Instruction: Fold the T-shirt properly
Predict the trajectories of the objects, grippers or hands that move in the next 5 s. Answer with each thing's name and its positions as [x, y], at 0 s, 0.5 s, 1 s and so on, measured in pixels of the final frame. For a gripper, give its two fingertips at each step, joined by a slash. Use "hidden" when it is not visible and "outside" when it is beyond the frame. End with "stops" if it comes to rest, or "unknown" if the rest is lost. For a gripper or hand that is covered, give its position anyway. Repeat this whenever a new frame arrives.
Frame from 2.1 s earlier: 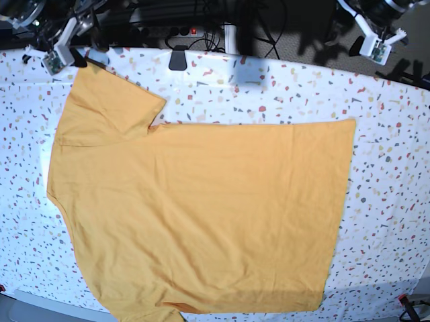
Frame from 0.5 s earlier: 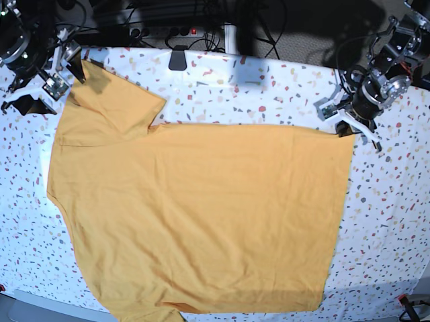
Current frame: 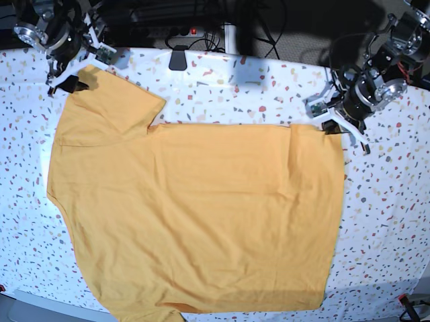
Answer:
yellow T-shirt: [189, 206] [189, 206] [190, 206] [190, 209] [192, 214] [196, 226] [199, 238] [201, 244] [202, 246] stops
robot's left gripper: [329, 132]/[328, 131] [327, 133]/[326, 132] [327, 133]/[326, 132] [326, 133]/[326, 132] [329, 167]/[329, 166] [332, 197]/[331, 196] [315, 231]/[314, 231] [327, 241]/[326, 241] [329, 238]/[329, 237] [336, 233]/[335, 232] [335, 233]/[334, 232]
robot's right gripper: [105, 54]/[93, 83] [107, 64]/[97, 85] [103, 76]/[102, 76] [88, 110]/[87, 110] [91, 164]/[90, 164] [88, 207]/[87, 207] [95, 259]/[94, 259] [112, 276]/[111, 276] [107, 281]/[106, 281] [98, 281]/[97, 281] [109, 271]/[86, 277]

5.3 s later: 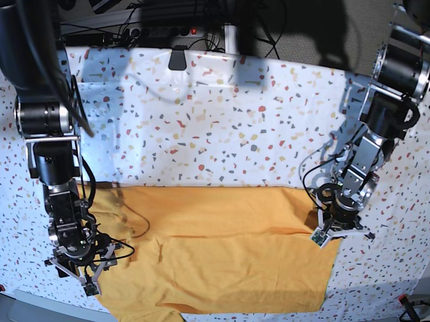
yellow T-shirt: [202, 248] [202, 248] [202, 248] [202, 248] [202, 246] [199, 241] [197, 235] [196, 235] [196, 235] [194, 229] [191, 215]
robot's left gripper: [332, 237]/[331, 236] [340, 258]/[327, 250] [308, 239]/[293, 236] [302, 220]/[288, 217] [317, 210]/[303, 211] [308, 192]/[296, 191] [310, 187]/[298, 185] [312, 228]/[299, 227] [311, 197]/[299, 196] [308, 174]/[296, 172] [312, 158]/[300, 155]
robot's right gripper: [110, 270]/[86, 276] [113, 268]/[89, 271] [133, 241]/[111, 244] [130, 212]/[108, 216] [132, 208]/[110, 212] [142, 190]/[120, 197] [138, 181]/[115, 187] [133, 181]/[111, 187] [133, 179]/[111, 184] [133, 174]/[111, 179] [134, 147]/[111, 154]

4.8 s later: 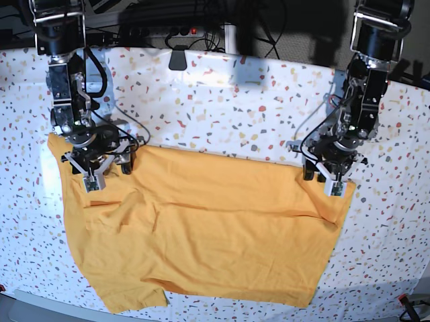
yellow T-shirt: [193, 225] [187, 200] [178, 177] [172, 161] [171, 160] [171, 158] [172, 155] [174, 150] [175, 146] stops
robot's left gripper: [313, 167]/[301, 164] [307, 131]/[294, 127] [299, 93]/[285, 88] [298, 84]/[285, 78] [304, 137]/[290, 131] [309, 115]/[296, 110] [309, 102]/[295, 96] [309, 100]/[295, 94] [308, 104]/[295, 98] [316, 126]/[301, 121] [317, 146]/[302, 140]
robot's right gripper: [137, 156]/[114, 164] [116, 132]/[93, 139] [103, 102]/[80, 112] [106, 80]/[83, 91] [106, 80]/[83, 92] [106, 80]/[83, 92] [106, 78]/[82, 90] [104, 74]/[81, 87] [103, 79]/[79, 92] [108, 89]/[83, 103] [108, 97]/[83, 112]

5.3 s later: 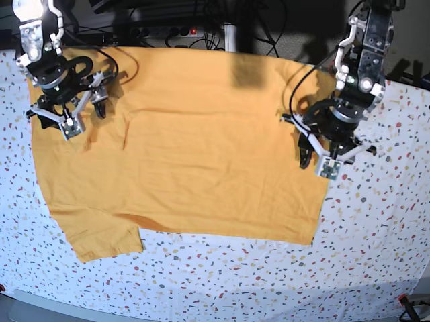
robot's left gripper: [318, 170]/[303, 164] [329, 258]/[311, 253] [342, 309]/[325, 305] [331, 252]/[319, 255] [314, 220]/[301, 223] [293, 223]/[280, 224] [291, 237]/[285, 237] [291, 235]/[285, 235] [290, 232]/[284, 232] [289, 232]/[283, 232] [286, 234]/[286, 234]
robot's right gripper: [107, 120]/[81, 134] [106, 193]/[76, 204] [107, 236]/[76, 244] [109, 225]/[79, 233] [134, 214]/[104, 222] [142, 206]/[112, 216] [114, 230]/[88, 234] [82, 220]/[61, 219] [58, 202]/[38, 199] [66, 189]/[55, 188] [58, 195]/[58, 195]

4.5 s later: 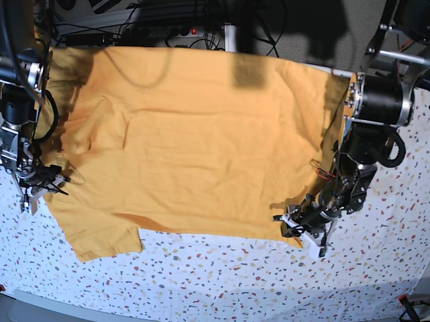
yellow T-shirt: [175, 144] [175, 144] [175, 143] [176, 139] [178, 128] [178, 125] [177, 120] stops
robot's left gripper: [289, 232]/[283, 232] [286, 234]/[286, 234] [290, 237]/[289, 237] [298, 219]/[297, 218] [297, 207]/[297, 207] [314, 213]/[313, 213] [323, 183]/[323, 182] [329, 199]/[310, 188] [330, 183]/[312, 174] [318, 182]/[318, 182] [318, 182]/[318, 182]
robot's right gripper: [66, 189]/[55, 188] [58, 195]/[58, 195] [69, 207]/[68, 207] [56, 189]/[56, 189] [32, 169]/[32, 169] [29, 174]/[29, 174] [32, 162]/[27, 163] [44, 174]/[25, 177] [44, 212]/[26, 214] stops

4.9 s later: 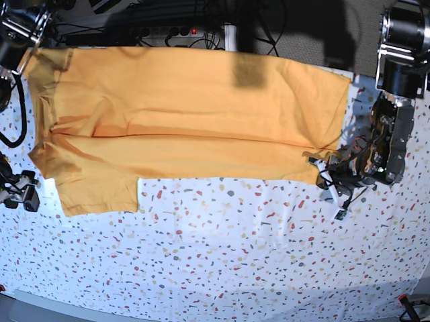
yellow T-shirt: [177, 119] [177, 119] [177, 119] [177, 119] [177, 119] [178, 119] [182, 121] [183, 122] [185, 120] [189, 118] [189, 117]
robot's left gripper: [318, 182]/[318, 182] [336, 188]/[320, 182] [329, 180]/[318, 176] [325, 180]/[321, 179] [323, 180]/[322, 180] [323, 180]/[322, 180] [325, 183]/[324, 182] [319, 201]/[318, 201] stops
robot's right gripper: [41, 216]/[23, 217] [80, 214]/[62, 217] [94, 208]/[77, 213] [95, 208]/[77, 214] [69, 227]/[52, 227] [81, 196]/[67, 195] [83, 204]/[82, 204] [94, 201]/[93, 201] [66, 158]/[65, 159] [68, 103]/[67, 103] [65, 86]/[65, 86]

